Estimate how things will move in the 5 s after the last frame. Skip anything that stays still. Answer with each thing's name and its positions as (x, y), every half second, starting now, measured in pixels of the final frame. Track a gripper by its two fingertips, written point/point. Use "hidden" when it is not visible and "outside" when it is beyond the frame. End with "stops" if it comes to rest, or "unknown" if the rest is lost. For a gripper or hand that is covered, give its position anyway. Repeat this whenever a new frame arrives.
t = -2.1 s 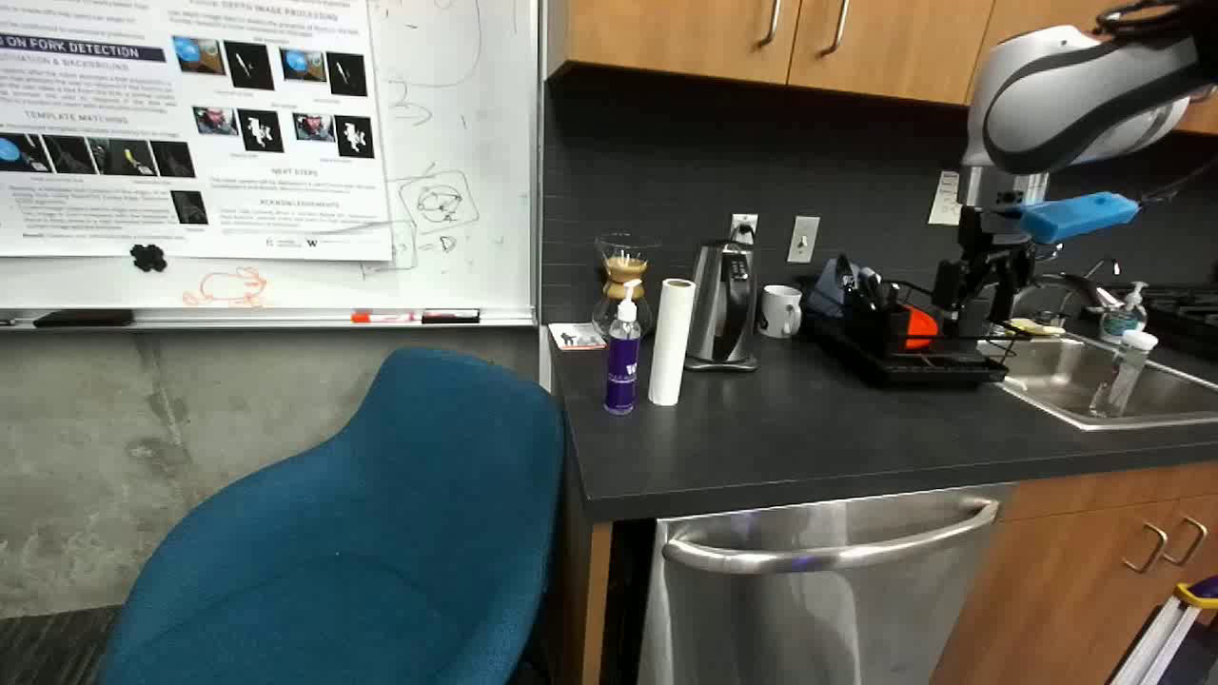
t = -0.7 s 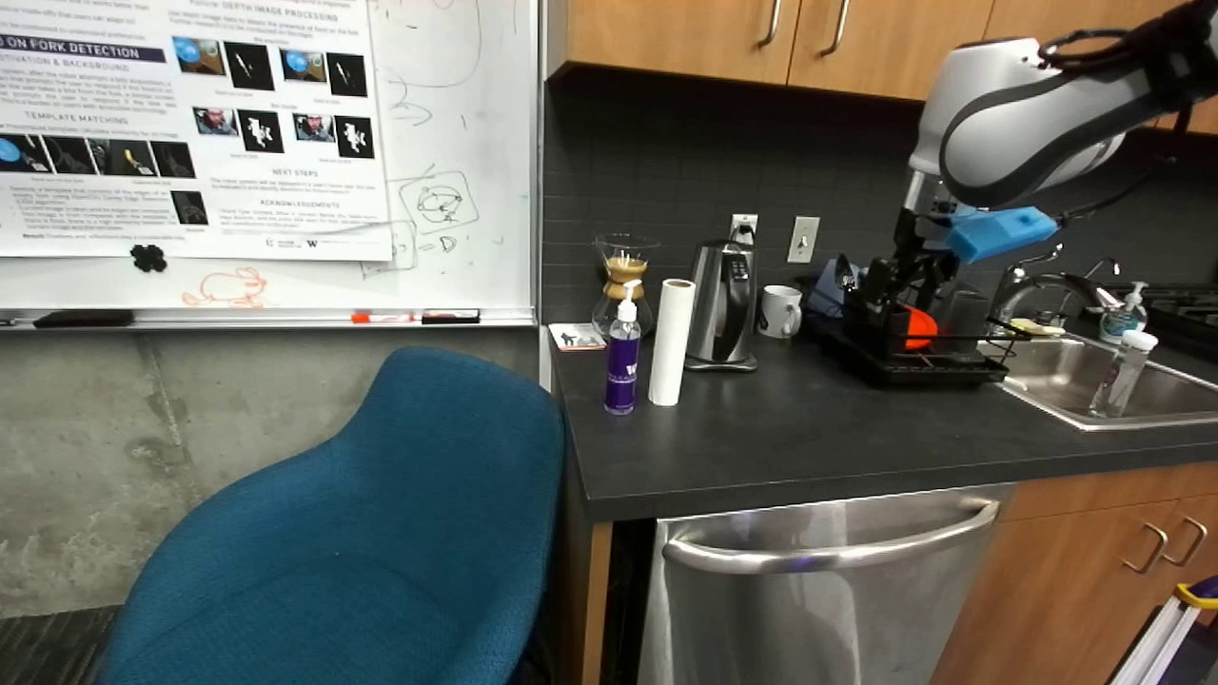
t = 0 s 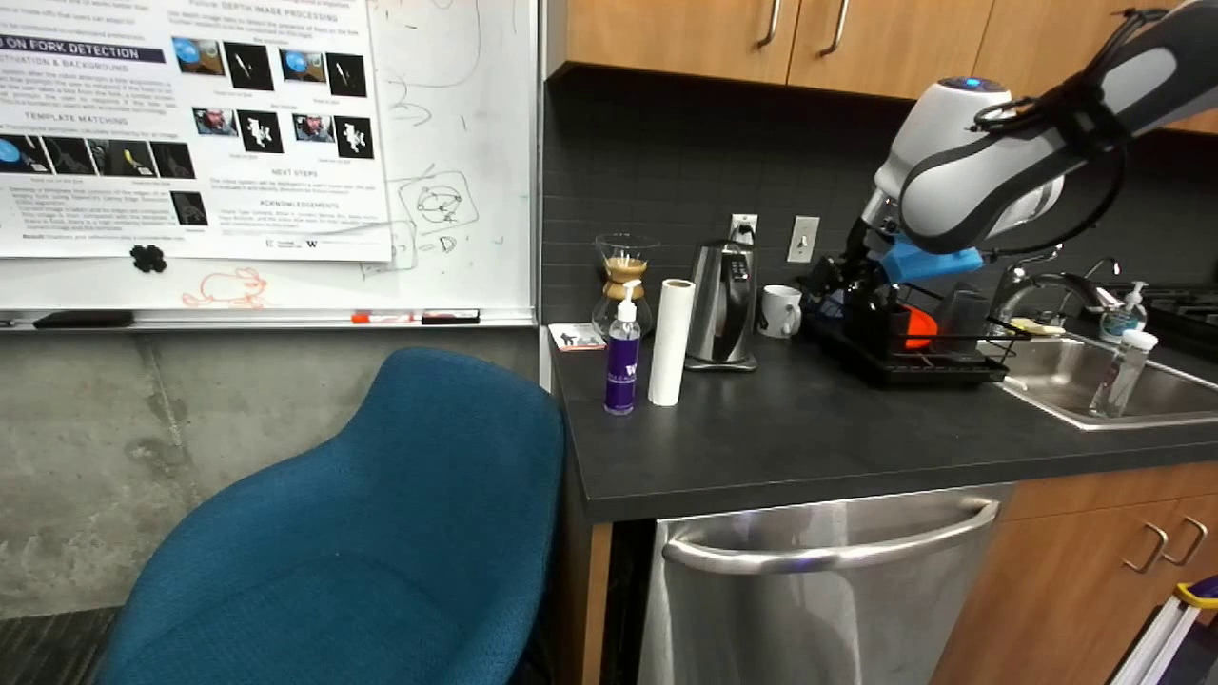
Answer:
gripper: (856, 304)/(813, 312) (848, 304)/(805, 311) (848, 304)/(805, 311) (845, 296)/(801, 302) (840, 316)/(796, 321) (813, 314)/(771, 320) (799, 317)/(758, 326) (814, 299)/(773, 310) stops

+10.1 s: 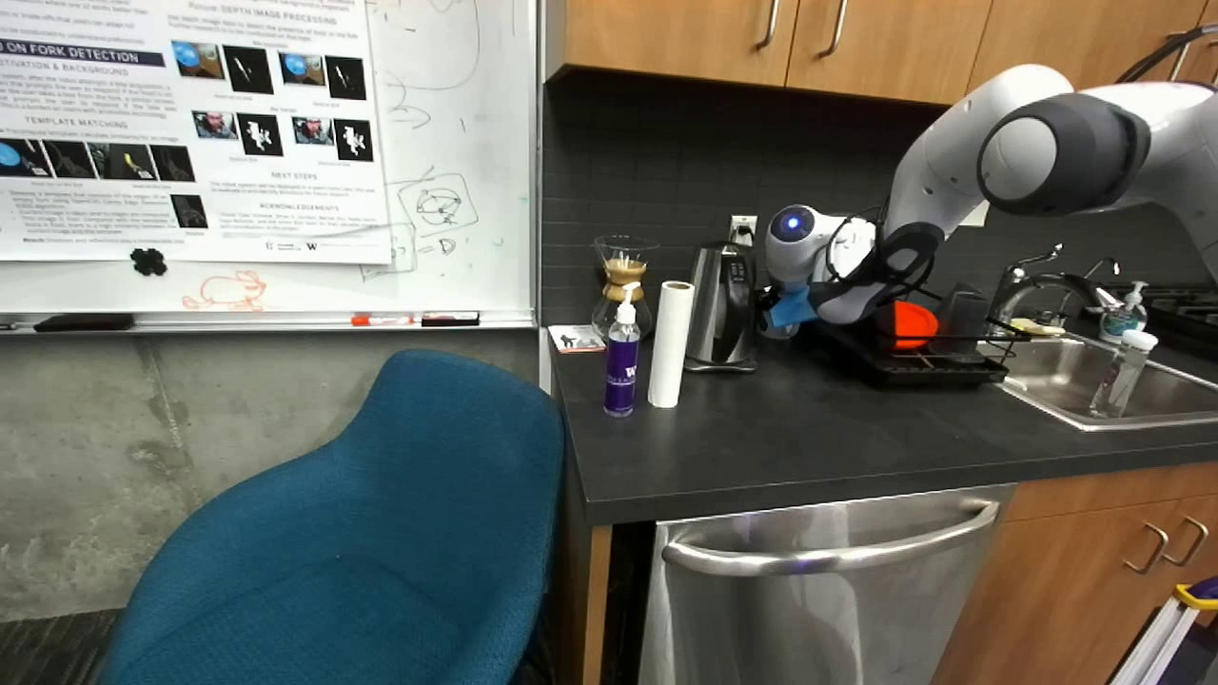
gripper: (807, 301)/(772, 309) (799, 307)/(787, 310) (799, 307)/(792, 309) (805, 307)/(797, 310) (817, 298)/(810, 301) (824, 294)/(815, 298) (797, 270)/(771, 278) (787, 236)/(761, 249) (769, 231)/(761, 236) (762, 243)/(761, 243) (774, 245)/(774, 246)

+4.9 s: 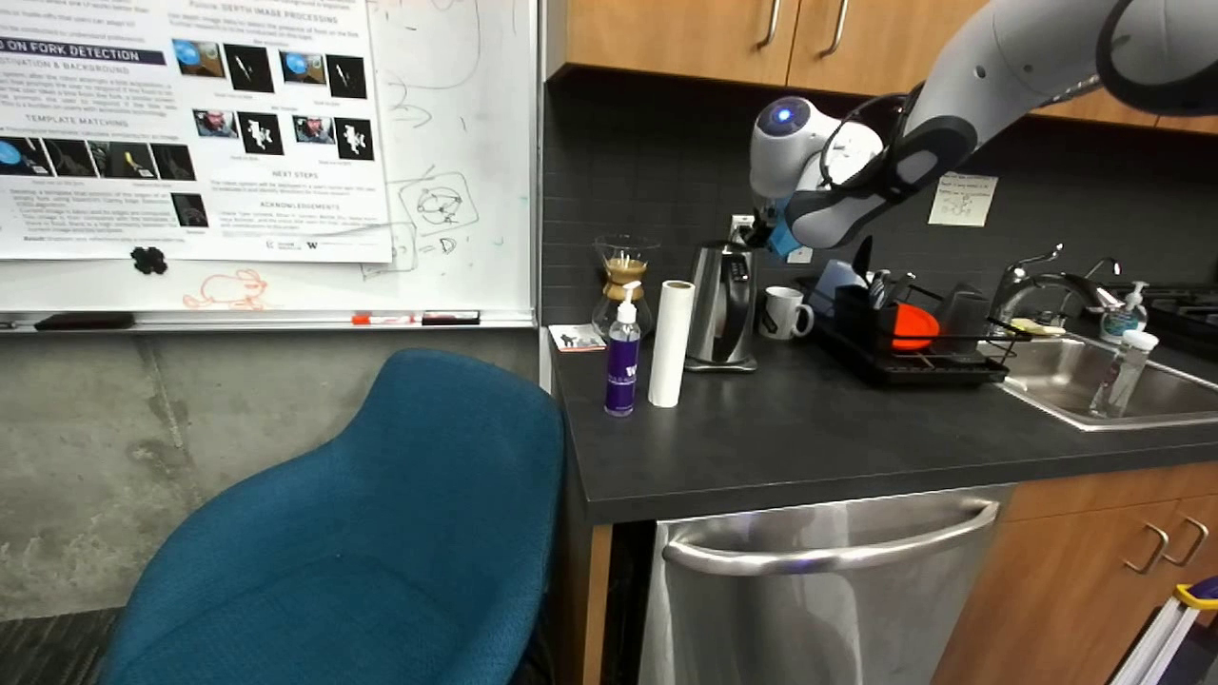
gripper: (772, 245)/(771, 246) (783, 250)/(783, 250) (790, 259)/(790, 259) (789, 271)/(789, 271) (796, 270)/(796, 270) (803, 281)/(803, 282) (799, 291)/(799, 291) (786, 293)/(785, 293) stops

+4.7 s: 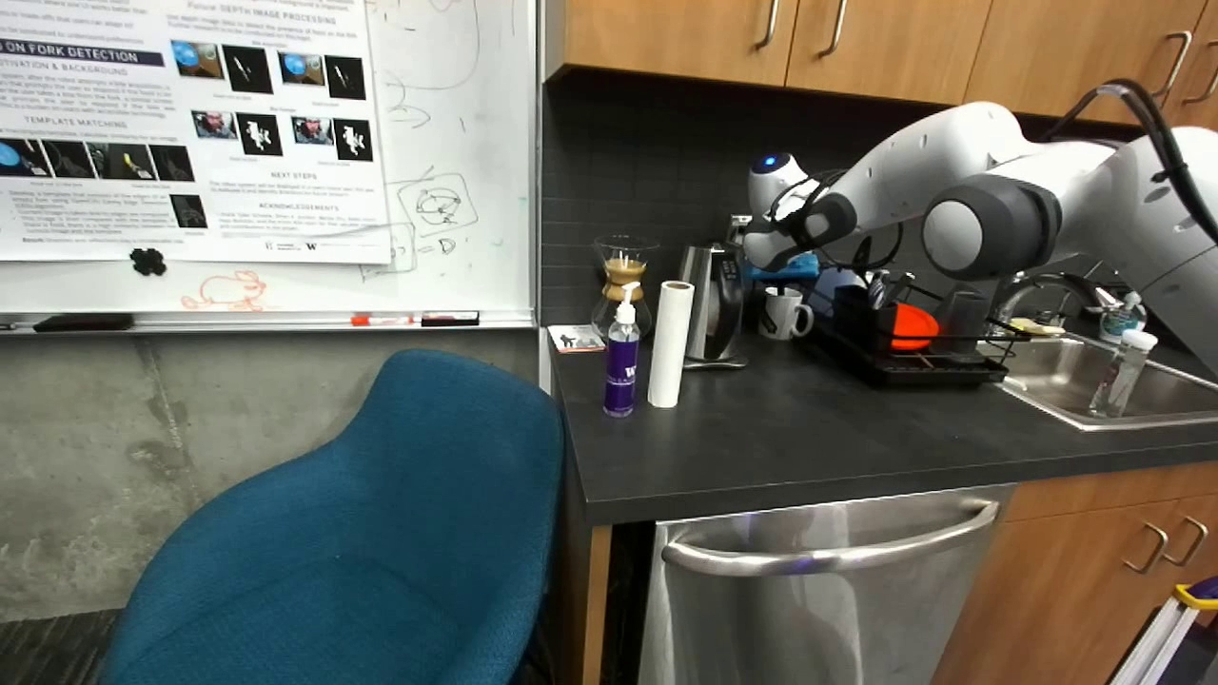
white mug: (784, 312) (784, 312) (784, 312) (787, 314) (788, 314) (788, 317) (791, 321) (794, 323) (796, 324) (799, 328) (808, 333)
gripper: (782, 291)/(782, 291) (783, 292)/(783, 292) (786, 295)/(786, 295) (800, 294)/(800, 294) (806, 296)/(805, 296) (785, 298)/(785, 298) (784, 306)/(784, 306) (804, 307)/(804, 307) (817, 310)/(817, 310) (820, 314)/(820, 314) (828, 314)/(828, 314)

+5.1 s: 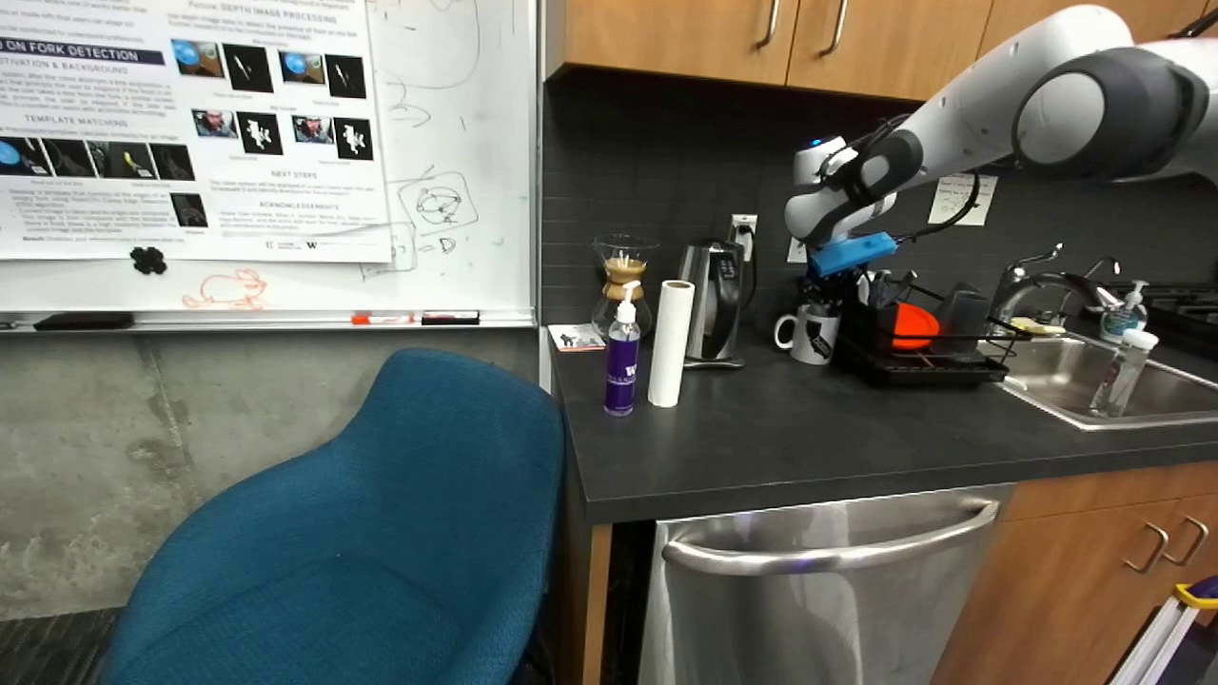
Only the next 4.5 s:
gripper: (833, 315)/(833, 315) (855, 324)/(854, 324) (869, 328)/(869, 328) (869, 324)/(869, 324) (851, 319)/(851, 319) (864, 299)/(848, 304) (903, 297)/(865, 315) (914, 328)/(861, 359) (896, 329)/(837, 366) (885, 326)/(827, 362)

